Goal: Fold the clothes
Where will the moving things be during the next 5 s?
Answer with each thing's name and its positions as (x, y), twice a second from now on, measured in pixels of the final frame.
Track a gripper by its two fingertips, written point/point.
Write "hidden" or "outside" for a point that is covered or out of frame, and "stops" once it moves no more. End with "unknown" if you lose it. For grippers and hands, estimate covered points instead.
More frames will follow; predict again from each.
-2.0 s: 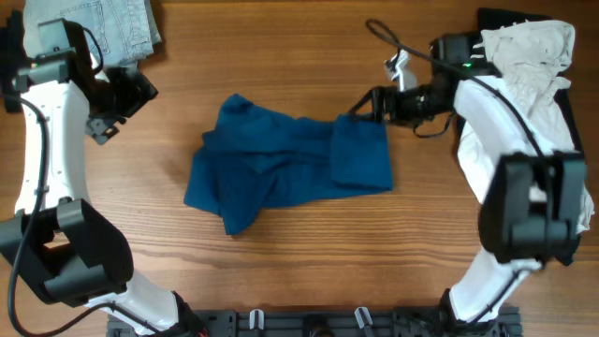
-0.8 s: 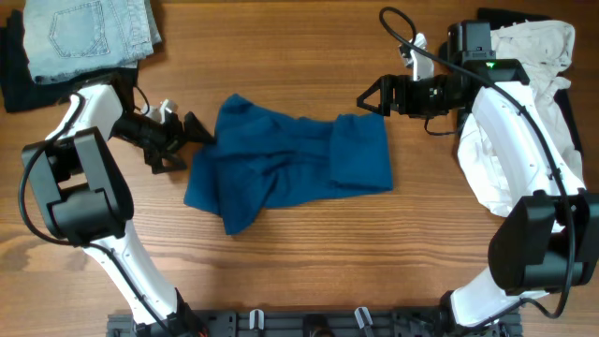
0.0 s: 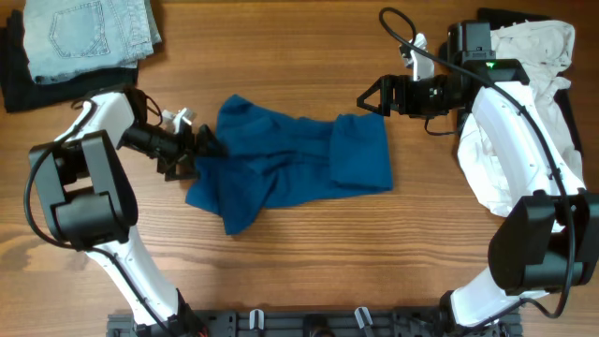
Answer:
blue shirt: (286, 161) (287, 160) (288, 158) (235, 143) (252, 144) (292, 153) (298, 154) (299, 150) (297, 145) stops
robot's left gripper: (197, 173)/(224, 155) (212, 160)/(236, 144) (223, 154)/(224, 154) (162, 121)/(162, 121) (234, 109)/(235, 109) (316, 129)/(317, 129) (328, 129)/(340, 130) (320, 121)/(354, 123) (223, 80)/(268, 67) (165, 102)/(206, 79) (166, 105)/(207, 81)
robot's right gripper: (360, 102)/(389, 105) (360, 102)/(390, 105) (361, 102)/(391, 105) (362, 104)/(395, 106) (342, 135)/(350, 134) (341, 147)/(344, 147) (342, 147)/(345, 147) (365, 126)/(380, 130) (370, 108)/(397, 115) (311, 133)/(342, 132) (317, 137)/(330, 135)

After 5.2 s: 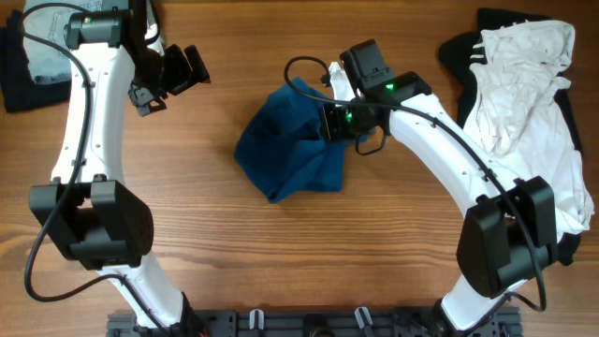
robot's right gripper: (322, 131)/(322, 131) (351, 103)/(351, 103) (322, 116)/(342, 112) (317, 133)/(327, 129) (320, 110)/(320, 110) (335, 106)/(342, 104) (302, 133)/(318, 128) (320, 102)/(320, 102) (358, 106)/(359, 106) (349, 103)/(395, 100) (327, 123)/(358, 126)

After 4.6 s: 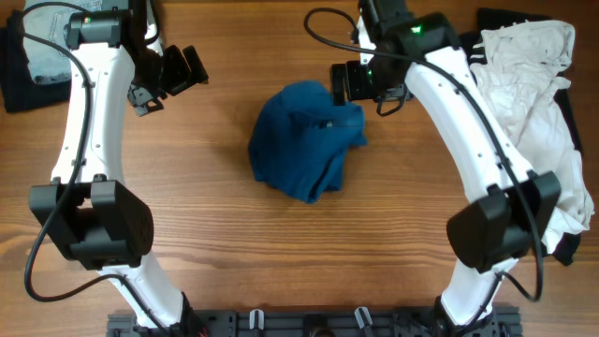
blue shirt: (305, 139) (305, 139) (305, 139) (303, 143) (305, 143) (307, 143) (309, 145) (312, 144) (312, 146) (343, 143) (343, 152)
robot's left gripper: (163, 104)/(204, 81) (162, 105)/(204, 82) (162, 105)/(204, 82) (162, 105)/(204, 82) (162, 105)/(204, 82) (162, 103)/(204, 80) (161, 105)/(203, 82) (159, 105)/(201, 82) (159, 103)/(201, 81) (159, 104)/(201, 82) (191, 90)/(234, 72)
robot's right gripper: (332, 97)/(377, 94) (325, 119)/(354, 121) (328, 129)/(351, 125) (334, 142)/(335, 142) (378, 158)/(379, 158) (298, 93)/(300, 93) (304, 128)/(306, 129) (358, 120)/(359, 120) (292, 123)/(294, 123) (342, 147)/(343, 148) (313, 175)/(315, 175)

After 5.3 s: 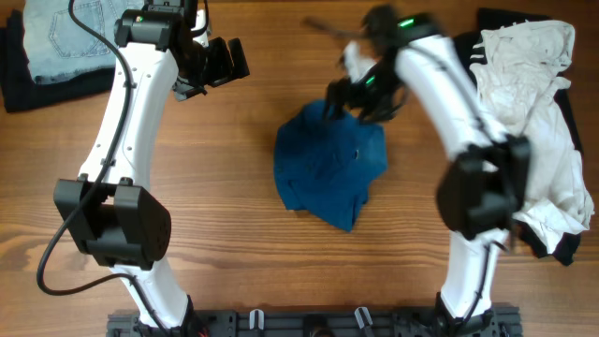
blue shirt: (328, 163) (329, 163) (331, 163) (332, 157) (311, 104) (222, 36) (178, 15) (140, 4) (109, 15) (79, 26) (71, 29)
robot's left gripper: (202, 88)/(245, 72) (236, 129)/(273, 116) (271, 159)/(299, 144) (296, 167)/(316, 158) (284, 98)/(285, 98) (188, 40)/(190, 40) outside outside outside (48, 39)/(79, 17) (46, 61)/(59, 21)
robot's right gripper: (325, 119)/(358, 122) (445, 61)/(490, 76) (448, 62)/(494, 77) (448, 62)/(495, 77) (449, 62)/(495, 77) (448, 66)/(494, 82) (447, 71)/(492, 90) (447, 71)/(492, 90) (447, 74)/(492, 94) (447, 75)/(491, 97) (447, 71)/(492, 91)

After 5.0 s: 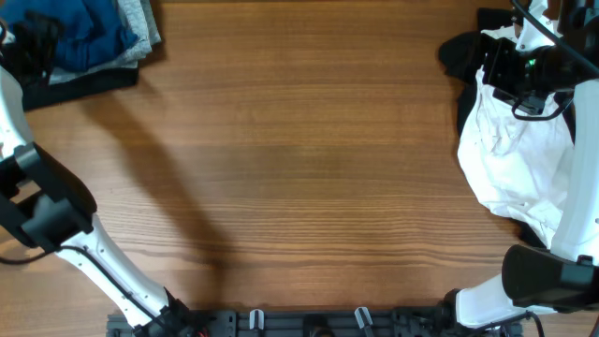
robot's left gripper: (46, 58)/(57, 17) outside (32, 39)/(32, 39) outside (74, 21)/(81, 15) outside (93, 73)/(138, 42) (110, 150)/(165, 129) (115, 216)/(185, 213) stops
robot's right gripper: (447, 71)/(492, 91) (447, 70)/(492, 90) (447, 73)/(492, 93) (447, 73)/(492, 93) (447, 72)/(492, 91) (450, 53)/(494, 73) (456, 78)/(497, 91) (438, 136)/(482, 138) (418, 108)/(463, 114) (407, 97)/(447, 104) (403, 100)/(437, 113)

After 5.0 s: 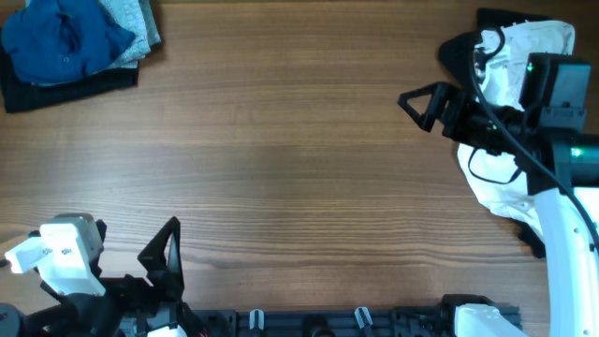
robot's left gripper: (116, 219)/(186, 215) (119, 224)/(187, 220) (118, 224)/(187, 219) (119, 224)/(187, 220) (119, 224)/(187, 220) (124, 202)/(193, 206) (167, 155)/(219, 169) (155, 169)/(205, 172) (168, 176)/(218, 183) stops
robot's right gripper: (403, 100)/(437, 113) (429, 121)/(479, 113) (424, 166)/(473, 158) (423, 175)/(472, 169) stops

